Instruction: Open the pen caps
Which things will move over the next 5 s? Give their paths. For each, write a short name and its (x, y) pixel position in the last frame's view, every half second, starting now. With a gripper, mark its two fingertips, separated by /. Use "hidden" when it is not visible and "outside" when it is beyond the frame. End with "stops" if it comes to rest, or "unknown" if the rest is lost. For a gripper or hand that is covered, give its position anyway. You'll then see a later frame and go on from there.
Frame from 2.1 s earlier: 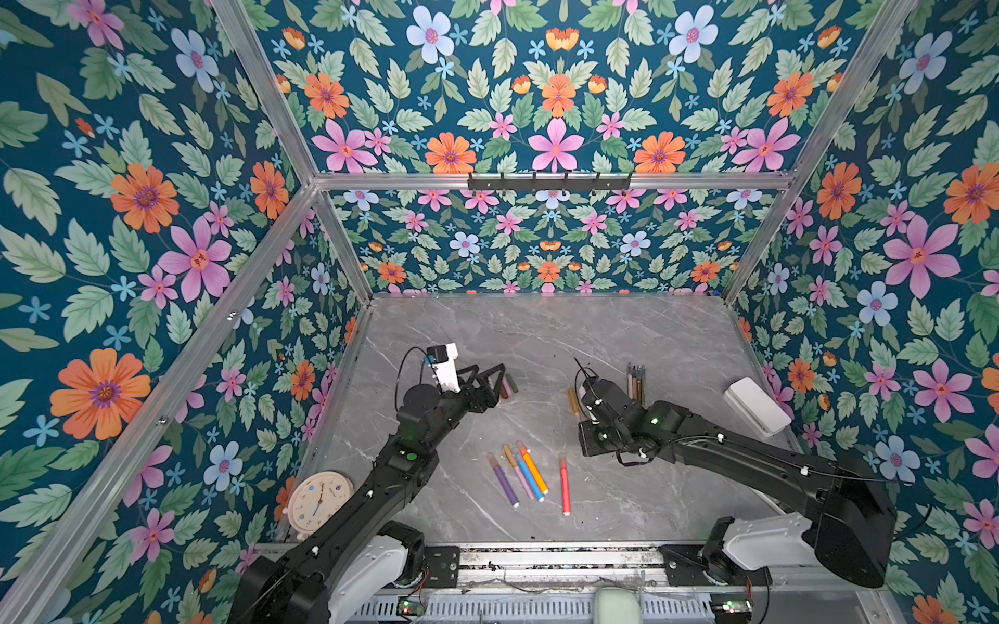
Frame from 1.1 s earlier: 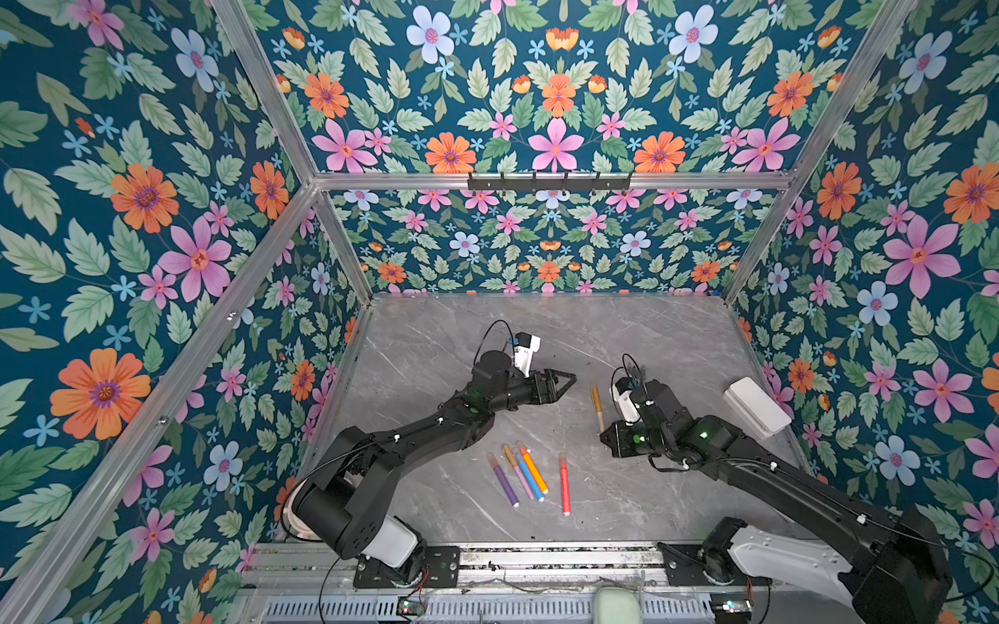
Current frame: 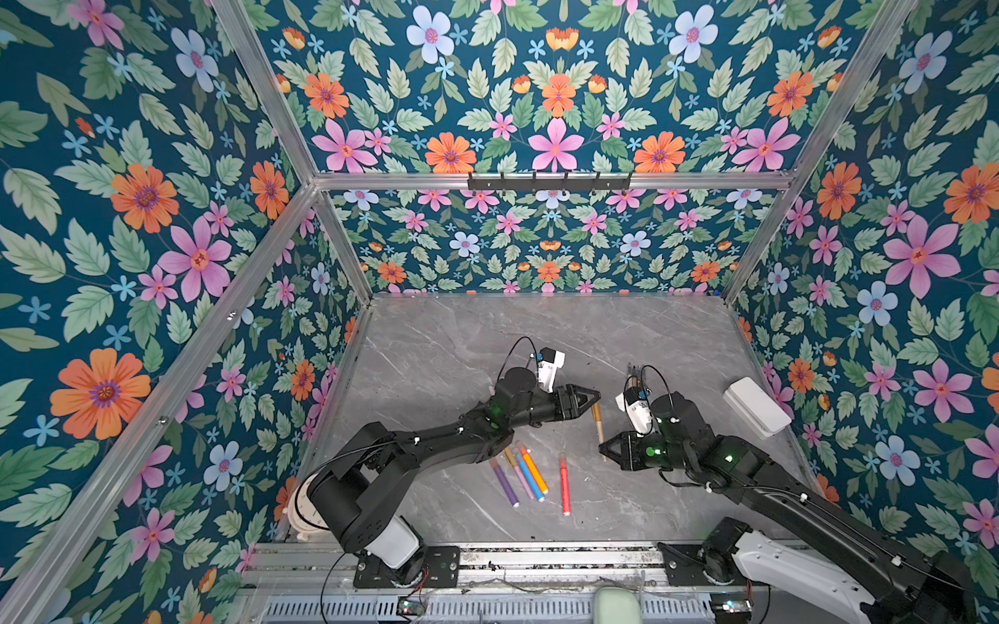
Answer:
ochre pen cap: (596, 410) (597, 409) (598, 407) (599, 406) (572, 384) (534, 377) (498, 398) (488, 407) (483, 405) (486, 400) (489, 399)
robot's left gripper: (587, 398)/(600, 396) (603, 400)/(609, 398) (607, 400)/(609, 400) (603, 394)/(605, 394) (576, 356)/(578, 355) (536, 368)/(538, 367) (495, 393)/(498, 392) (486, 400)/(489, 399) (484, 398)/(486, 397) (483, 396)/(487, 393) (479, 394)/(487, 387)
robot's right gripper: (600, 449)/(602, 449) (600, 448)/(603, 448) (599, 446)/(608, 445) (595, 443)/(597, 443) (591, 460)/(594, 460) (596, 465)/(598, 466) (597, 471)/(600, 471) (595, 468)/(598, 468) stops

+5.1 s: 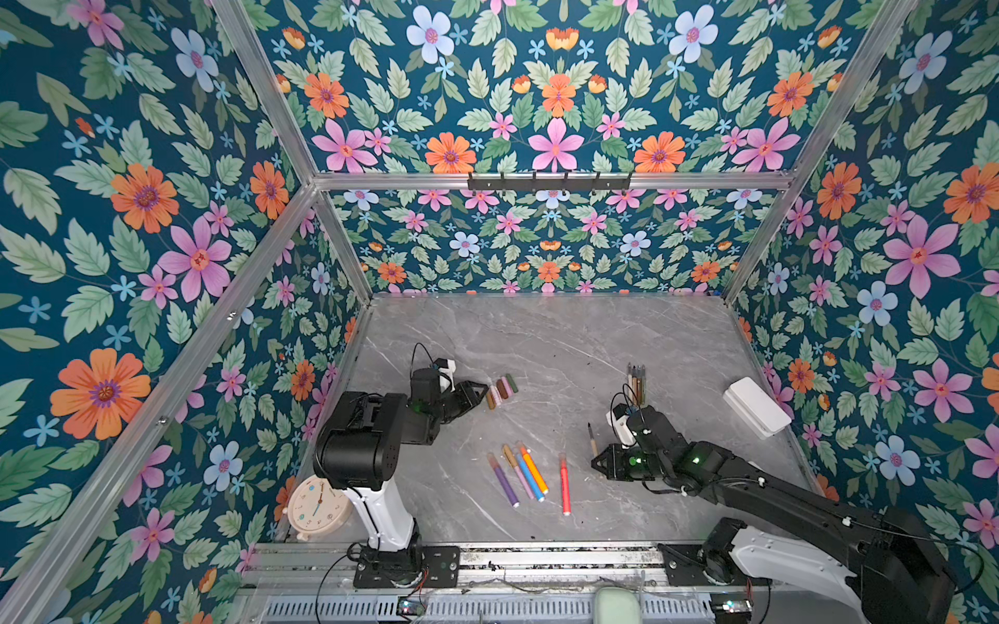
beige pen body: (593, 448) (612, 417) (662, 392) (660, 388) (654, 387) (648, 386) (646, 385) hidden (646, 385) stops
robot's right gripper: (592, 464)/(595, 465) (608, 434)/(611, 434) (656, 396)/(658, 399) (655, 396)/(657, 398) (650, 393)/(652, 395) (647, 391)/(652, 396) (645, 388)/(653, 396) (633, 390)/(644, 397) (532, 465)/(545, 460) (517, 487)/(526, 482) (523, 489)/(531, 484)

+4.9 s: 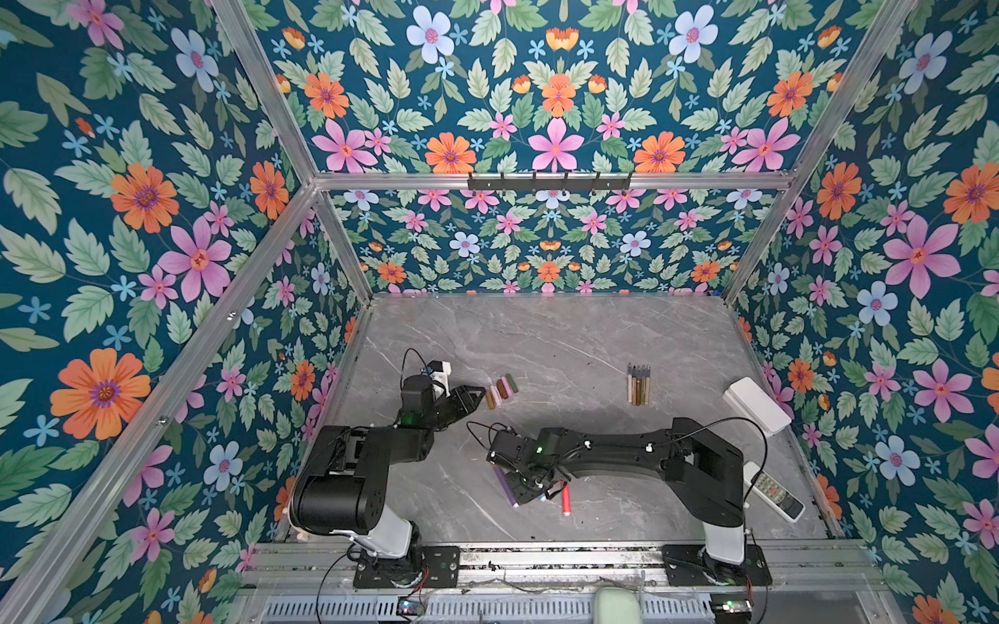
tan pen cap: hidden hidden hidden (562, 418) (564, 420) (567, 423) (568, 420) (568, 415) (568, 410) (558, 392) (511, 369)
robot's left gripper: (476, 395)/(484, 390) (476, 395)/(484, 390) (473, 399)/(482, 394) (526, 406)/(537, 403) (555, 418)/(565, 416) (567, 418)/(574, 416) (575, 420)/(578, 419) (577, 417)/(578, 416) (577, 415)/(579, 415) (559, 383)/(560, 383) (530, 367)/(532, 366)
robot's right gripper: (522, 489)/(531, 484) (526, 490)/(534, 485) (525, 473)/(527, 472) (569, 460)/(571, 459) (576, 466)/(578, 465) (575, 466)/(577, 466) (576, 465)/(578, 465) (574, 462)/(581, 461) (573, 452)/(575, 452) (564, 462)/(567, 461) (565, 472)/(568, 471)

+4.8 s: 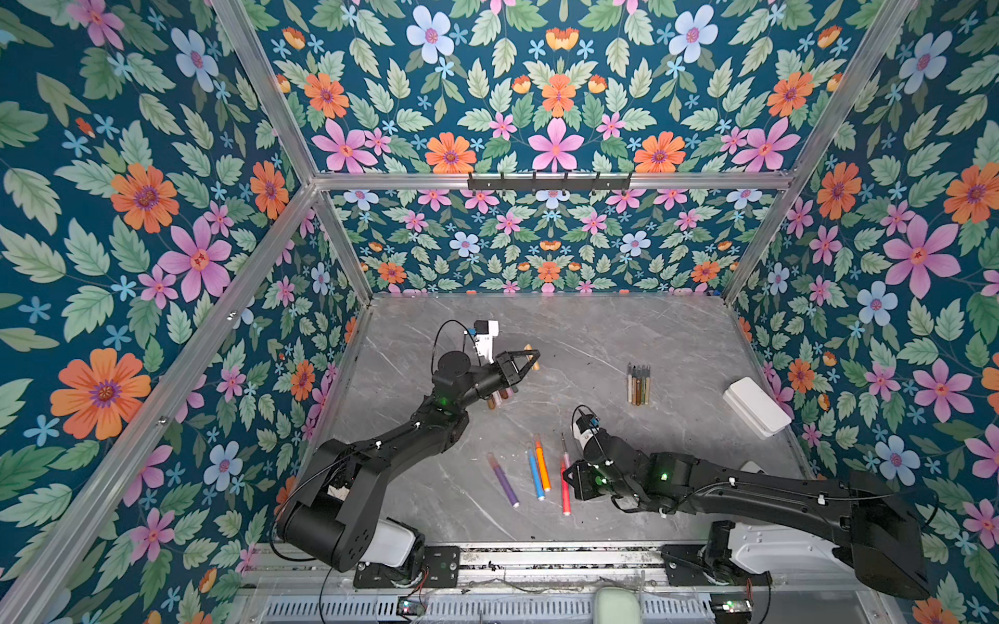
pink pen body: (568, 463) (576, 459) (576, 460) (576, 459) (578, 460) (583, 457) (617, 434) (668, 401) (665, 395) (660, 392) (655, 389)
tan pen cap: (532, 357) (487, 382) (472, 404) (476, 404) (481, 402) stops
robot's left gripper: (536, 353)/(537, 352) (496, 377)/(499, 376) (475, 405)/(478, 404) (479, 405)/(481, 404) (477, 401)/(484, 398) stops
robot's right gripper: (565, 475)/(568, 474) (572, 474)/(575, 473) (573, 474)/(577, 473) (573, 474)/(576, 474) (574, 474)/(578, 474) (576, 476)/(579, 475) (631, 431)/(634, 432) (661, 404)/(663, 406) (658, 401)/(661, 402) (653, 394)/(659, 398) (650, 392)/(659, 398)

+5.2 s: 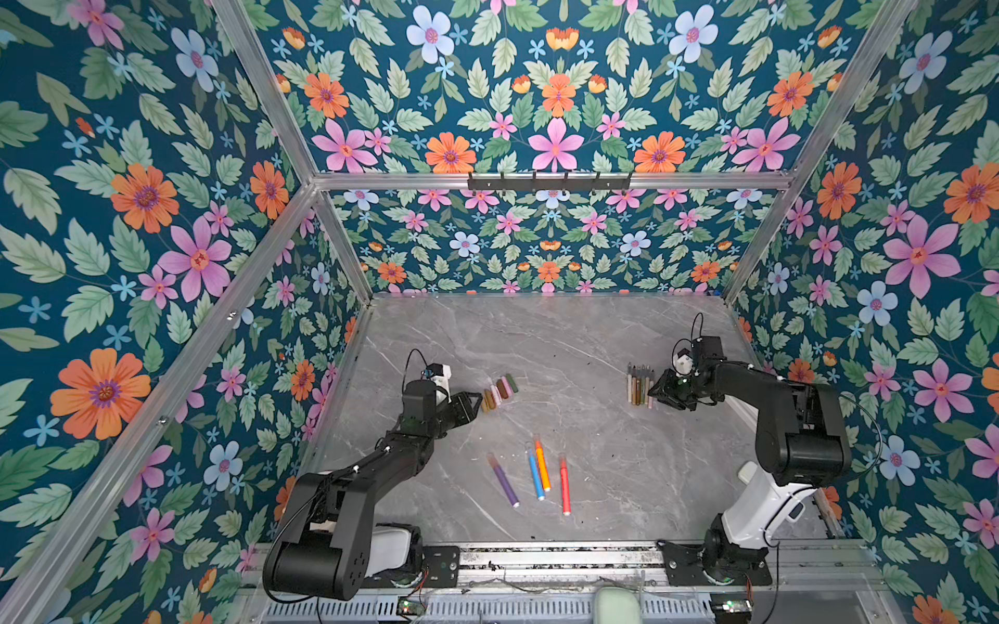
purple pen body: (506, 484) (506, 484) (506, 484) (506, 484) hidden hidden hidden (587, 443) (582, 445) stops
dusty pink pen cap: (493, 460) (493, 460) (493, 460) (493, 460) hidden hidden hidden (582, 417) (578, 420) stops
robot's left gripper: (471, 400)/(481, 397) (471, 400)/(482, 396) (471, 399)/(482, 395) (472, 400)/(483, 396) (472, 398)/(482, 394) (472, 398)/(482, 395) (469, 397)/(480, 393) (505, 398)/(517, 395) (555, 410)/(562, 405) (568, 413)/(575, 409) (570, 417)/(579, 414)
robot's right gripper: (651, 393)/(659, 399) (612, 419)/(621, 420) (567, 486)/(580, 483) (555, 492)/(567, 488) (504, 496)/(516, 490) (511, 500)/(520, 495) (529, 484)/(533, 482) (583, 469)/(586, 468) stops

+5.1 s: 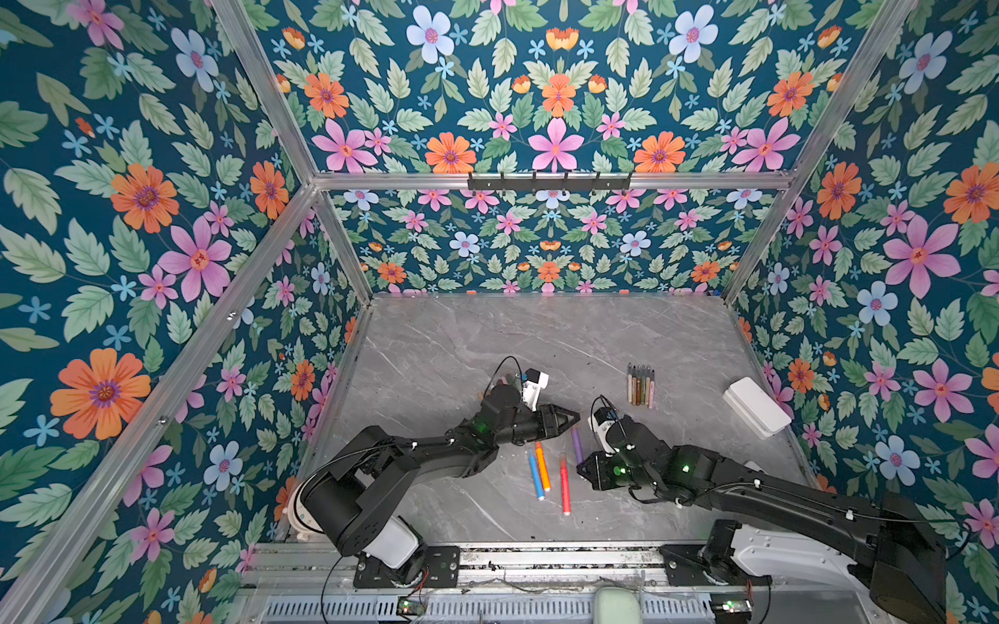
purple pen body: (578, 446) (578, 446) (578, 446) (578, 446) (578, 447) (578, 449) (572, 451) (579, 460) (601, 464) (612, 465) (617, 466)
dusty pink pen cap: (573, 420) (573, 420) (573, 420) (573, 420) (573, 420) (574, 420) (564, 381) (546, 362) hidden hidden hidden
robot's left gripper: (571, 419)/(579, 417) (575, 420)/(580, 418) (577, 420)/(581, 419) (579, 419)/(581, 418) (580, 418)/(582, 417) (579, 419)/(581, 418) (563, 372)/(566, 371) (546, 363)/(550, 362) (528, 379)/(533, 379) (528, 389)/(533, 389) (525, 388)/(534, 389)
robot's right gripper: (578, 470)/(582, 469) (577, 469)/(581, 468) (577, 469)/(581, 468) (576, 469)/(580, 468) (572, 462)/(583, 461) (568, 454)/(576, 453) (562, 468)/(566, 467) (570, 475)/(574, 474) (594, 478)/(599, 478) (603, 478)/(607, 478) (606, 480)/(611, 480)

